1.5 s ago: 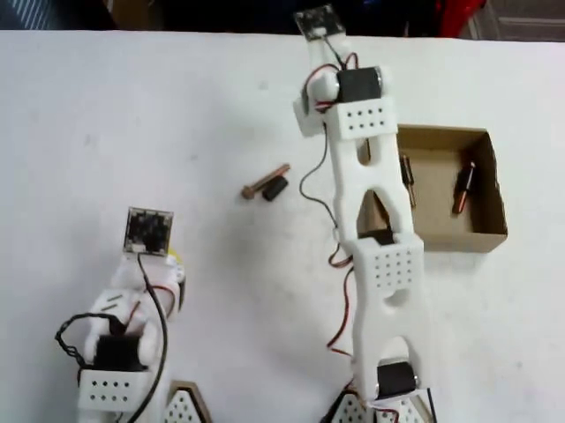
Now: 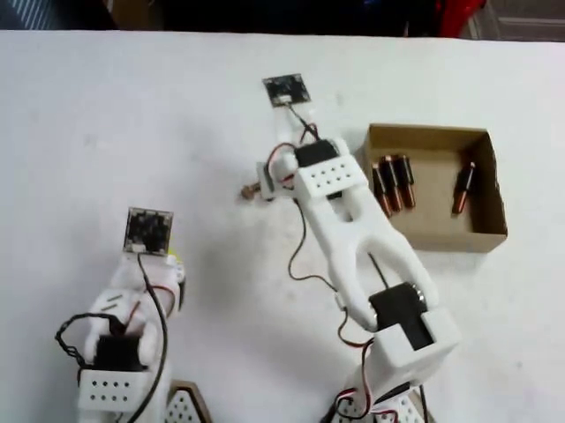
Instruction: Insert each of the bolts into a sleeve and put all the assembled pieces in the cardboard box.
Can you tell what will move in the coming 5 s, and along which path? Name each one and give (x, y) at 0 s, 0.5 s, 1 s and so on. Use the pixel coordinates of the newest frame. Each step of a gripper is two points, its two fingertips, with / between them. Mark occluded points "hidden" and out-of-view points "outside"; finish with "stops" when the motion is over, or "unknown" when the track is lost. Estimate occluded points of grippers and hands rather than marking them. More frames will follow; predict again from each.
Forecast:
right gripper: (284, 187)/(300, 181) (279, 191)/(295, 184) (275, 196)/(290, 188) (267, 195)/(281, 185) (274, 198)/(288, 188) (283, 199)/(298, 191) (277, 189)/(293, 194) (279, 188)/(294, 197) (282, 189)/(297, 200) (284, 190)/(299, 201) (291, 194)/(305, 205)

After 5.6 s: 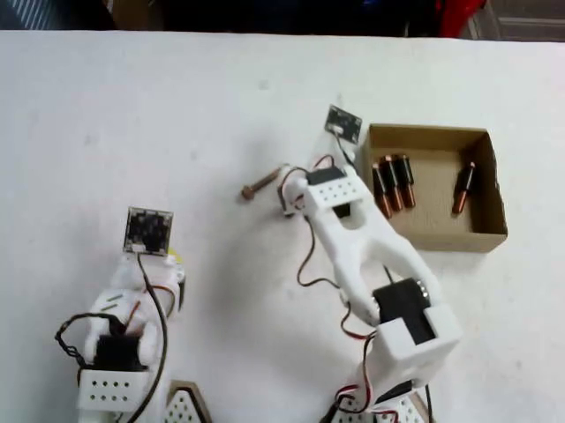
black sleeve: (297, 209) hidden (298, 219) hidden (313, 248) (310, 246) (312, 246) (315, 246) (319, 244) (325, 237) (334, 257)
right gripper: (295, 204)/(309, 215) (295, 208)/(309, 219) (296, 218)/(313, 220) (300, 235)/(317, 225) (306, 245)/(323, 232) (312, 243)/(330, 229) (312, 244)/(329, 231) (311, 248)/(327, 236) (311, 250)/(326, 238) (317, 242)/(333, 230) (326, 259)/(342, 248)

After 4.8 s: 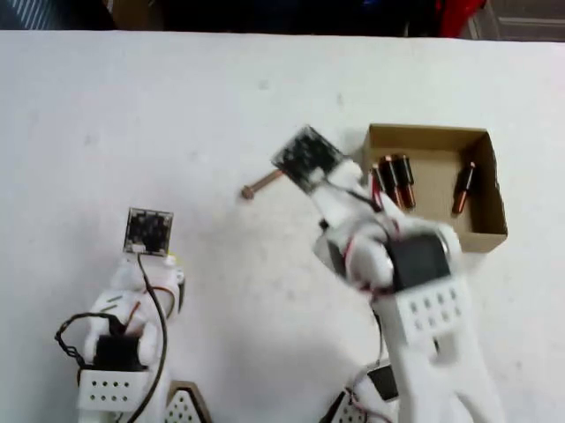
left gripper: (164, 255)/(171, 254) (163, 261)/(170, 260) (157, 256)/(164, 256) (183, 237)/(191, 238) (224, 214)/(233, 220) (248, 192)/(260, 202) (253, 185)/(266, 200) (253, 192)/(263, 208) (253, 196)/(260, 209) (249, 193)/(256, 205) (237, 186)/(244, 197)
right gripper: (320, 238)/(336, 226) (322, 256)/(337, 246) (320, 250)/(336, 241) (324, 240)/(342, 231) (323, 237)/(342, 228) (321, 240)/(339, 231) stops

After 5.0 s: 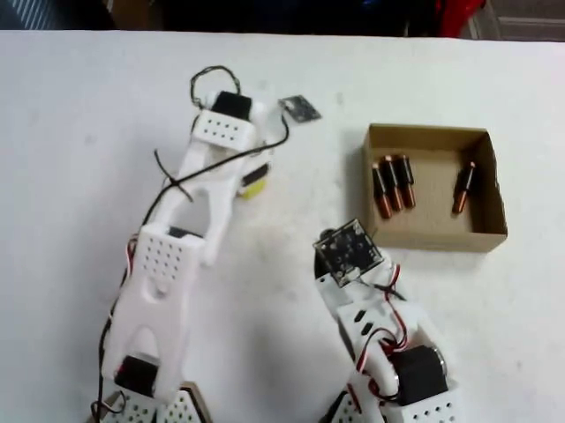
copper bolt: hidden (226, 183) (218, 204) (209, 224) (203, 239) (201, 244) stops
left gripper: (237, 186)/(244, 197) (204, 196)/(209, 209) (194, 213)/(197, 226) (184, 230)/(185, 243) (177, 238)/(178, 252) (174, 219)/(178, 231) (167, 213)/(179, 223) (171, 251)/(188, 257) (187, 264)/(208, 262) (190, 253)/(211, 233) (183, 254)/(201, 231)

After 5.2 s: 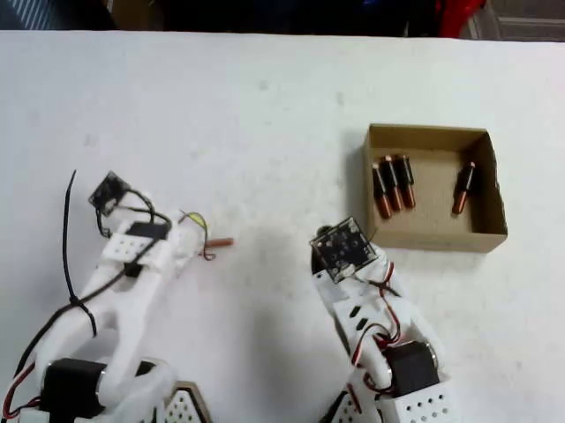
copper bolt: (201, 244) (201, 244) (201, 244) (201, 245) (199, 248) (192, 257) (183, 268) (174, 265) (172, 256) hidden hidden
black sleeve: (326, 240) (326, 240) (326, 240) (326, 240) (326, 240) (326, 240) (326, 240) (326, 240) (323, 240) (311, 237) (291, 233)
left gripper: (183, 255)/(200, 233) (183, 255)/(200, 233) (183, 255)/(200, 232) (181, 252)/(194, 235) (177, 248)/(189, 238) (174, 251)/(187, 244) (171, 255)/(184, 252) (170, 251)/(183, 254) (170, 235)/(183, 239) (177, 201)/(191, 204) (201, 172)/(216, 174)
right gripper: (316, 240)/(335, 231) (316, 240)/(335, 231) (316, 240)/(335, 231) (316, 240)/(335, 231) (316, 240)/(335, 231) (316, 240)/(335, 231) (316, 240)/(335, 231) (316, 240)/(335, 231) (314, 240)/(332, 231) (301, 237)/(319, 227) (281, 233)/(299, 222)

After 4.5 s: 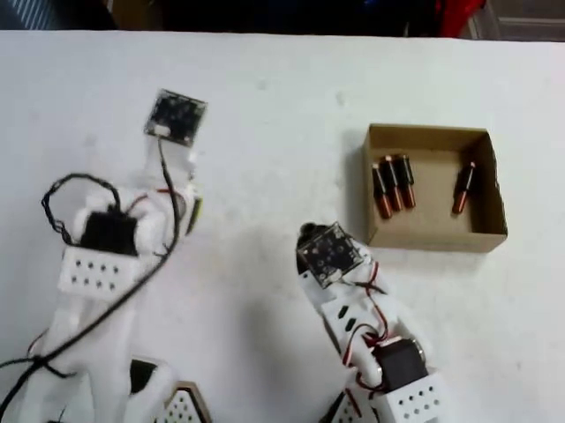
copper bolt: hidden hidden (235, 159) (263, 160) (256, 177) (258, 185) (258, 185) (262, 187) (271, 192) (267, 197) (261, 196)
black sleeve: (311, 237) (291, 233) (276, 229) stops
left gripper: (177, 201)/(191, 204) (201, 172)/(216, 174) (228, 147)/(243, 149) (256, 147)/(272, 151) (245, 161)/(261, 166) (246, 172)/(263, 174) (246, 172)/(263, 174) (251, 172)/(268, 174) (260, 178)/(278, 181) (252, 182)/(269, 186) (246, 181)/(263, 185)
right gripper: (301, 237)/(319, 227) (281, 233)/(299, 222) (265, 229)/(283, 219) stops

